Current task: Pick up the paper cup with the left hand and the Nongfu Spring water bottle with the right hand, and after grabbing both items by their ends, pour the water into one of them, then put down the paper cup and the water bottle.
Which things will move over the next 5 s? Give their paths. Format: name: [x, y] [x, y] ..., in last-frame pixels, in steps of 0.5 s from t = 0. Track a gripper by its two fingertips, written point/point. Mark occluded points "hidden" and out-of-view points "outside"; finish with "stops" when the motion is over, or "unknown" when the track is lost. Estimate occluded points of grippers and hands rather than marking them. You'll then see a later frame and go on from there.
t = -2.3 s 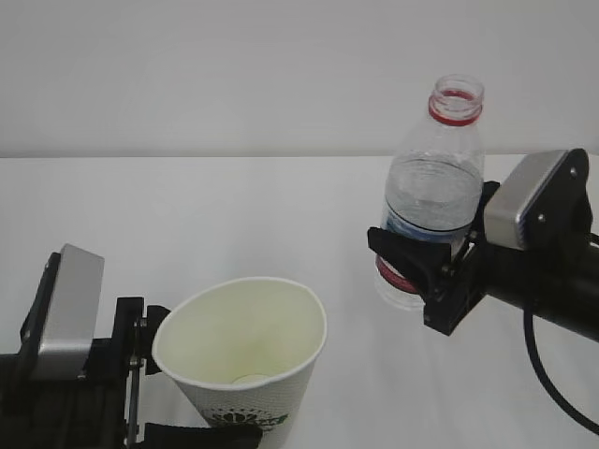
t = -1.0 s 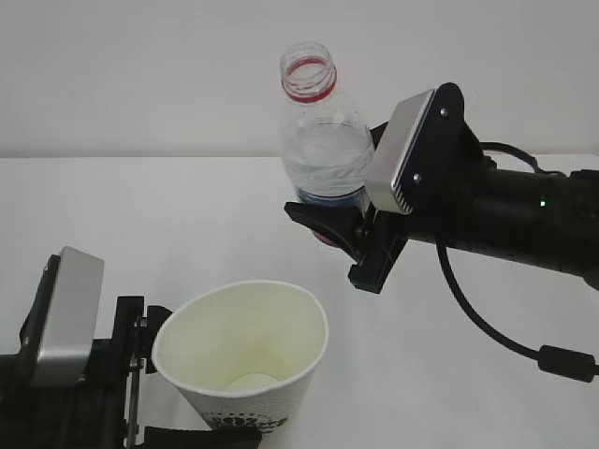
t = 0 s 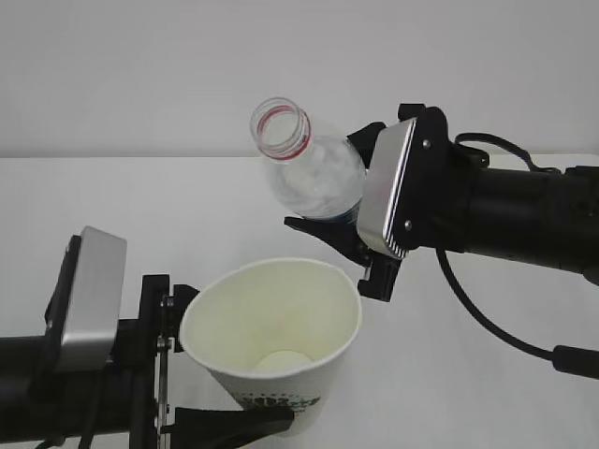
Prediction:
white paper cup with green logo: [273, 339] [274, 340] [275, 350] [275, 351] [274, 346] [271, 335] [262, 307] [252, 279] [250, 273] stops
clear water bottle with red neck ring: [316, 172] [314, 177] [311, 186] [307, 167] [306, 167] [308, 167] [315, 153] [322, 139] [326, 138] [328, 141] [329, 142]
robot's left gripper: [275, 338]/[285, 418] [275, 334]/[286, 413] [273, 343]/[283, 421] [273, 346]/[283, 423] [275, 344]/[285, 423] [270, 333]/[283, 406] [256, 296]/[278, 355] [244, 278]/[270, 330] stops
robot's right gripper: [292, 215]/[307, 158] [292, 214]/[303, 155] [293, 214]/[301, 153] [284, 199]/[292, 136] [275, 173]/[281, 108] [292, 188]/[293, 127] [306, 168]/[310, 109] [321, 153]/[328, 96] [328, 148]/[334, 91] [330, 147]/[332, 91] [334, 143]/[334, 88]

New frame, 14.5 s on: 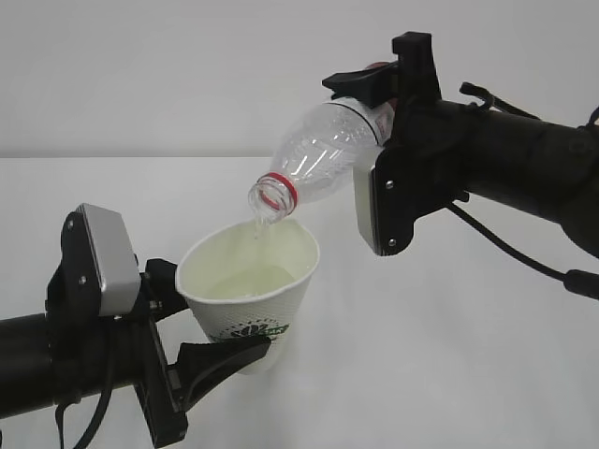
clear water bottle with red neck ring: [330, 144] [330, 144] [330, 143] [330, 143] [331, 141] [331, 140] [331, 134] [329, 122] [331, 110] [338, 98] [348, 84]
robot's right gripper: [337, 136]/[332, 83] [337, 135]/[332, 83] [337, 135]/[332, 82] [337, 135]/[332, 82] [337, 133]/[331, 80] [337, 130]/[332, 77] [337, 129]/[335, 74] [335, 129]/[339, 72] [331, 129]/[343, 72] [327, 129]/[347, 73] [323, 126]/[351, 76]

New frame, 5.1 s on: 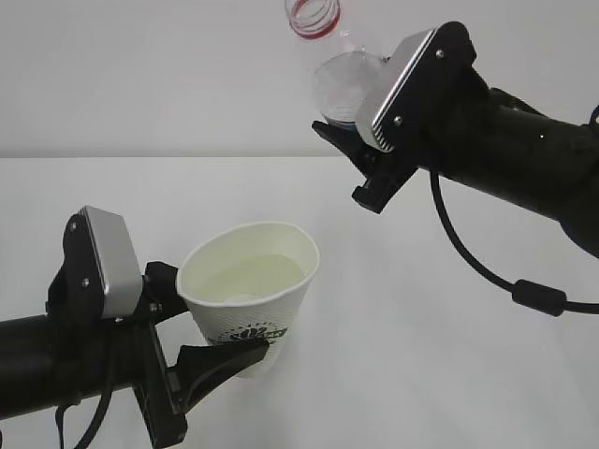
white paper cup with green logo: [249, 290] [249, 290] [249, 290] [249, 290] [249, 290] [249, 290] [249, 290] [249, 290] [239, 266] [218, 234] [188, 210]
clear water bottle with red neck ring: [350, 82] [352, 76] [358, 72] [381, 68] [413, 73] [491, 105] [520, 106] [520, 122] [520, 128] [516, 129] [514, 129]
robot's left gripper: [239, 294]/[262, 343] [239, 294]/[262, 343] [239, 294]/[262, 343] [239, 294]/[262, 343] [239, 294]/[262, 343] [239, 294]/[262, 343] [239, 294]/[262, 343] [239, 294]/[262, 342] [231, 273]/[258, 316] [212, 244]/[244, 277] [190, 228]/[225, 254]
robot's right gripper: [322, 125]/[352, 76] [321, 122]/[354, 79] [319, 119]/[355, 82] [337, 103]/[379, 75] [369, 99]/[413, 78] [443, 125]/[489, 112] [476, 120]/[526, 115] [470, 147]/[518, 142] [470, 149]/[517, 144] [467, 149]/[514, 143] [466, 149]/[512, 143]

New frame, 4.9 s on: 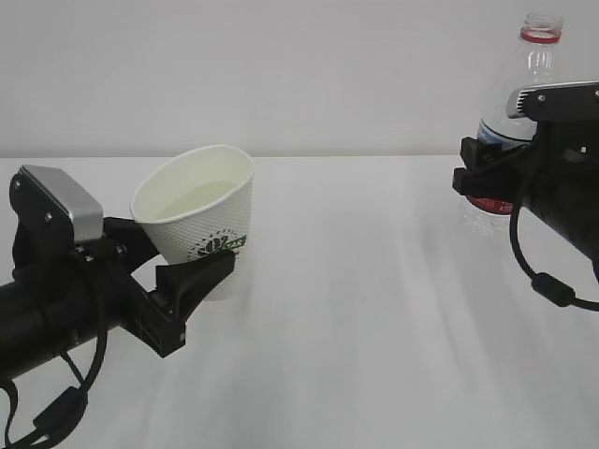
white paper cup with green logo: [199, 215] [153, 194] [107, 179] [53, 164] [25, 162] [42, 206] [56, 193] [64, 170] [67, 176] [69, 182] [69, 183]
robot's left gripper: [196, 232]/[231, 258] [155, 212]/[192, 233] [104, 197]/[143, 212] [50, 185]/[92, 194] [17, 175]/[61, 179] [37, 227]/[78, 231] [51, 216]/[91, 220] [61, 191]/[100, 193] [63, 188]/[100, 189] [64, 203]/[100, 203] [63, 203]/[102, 204]

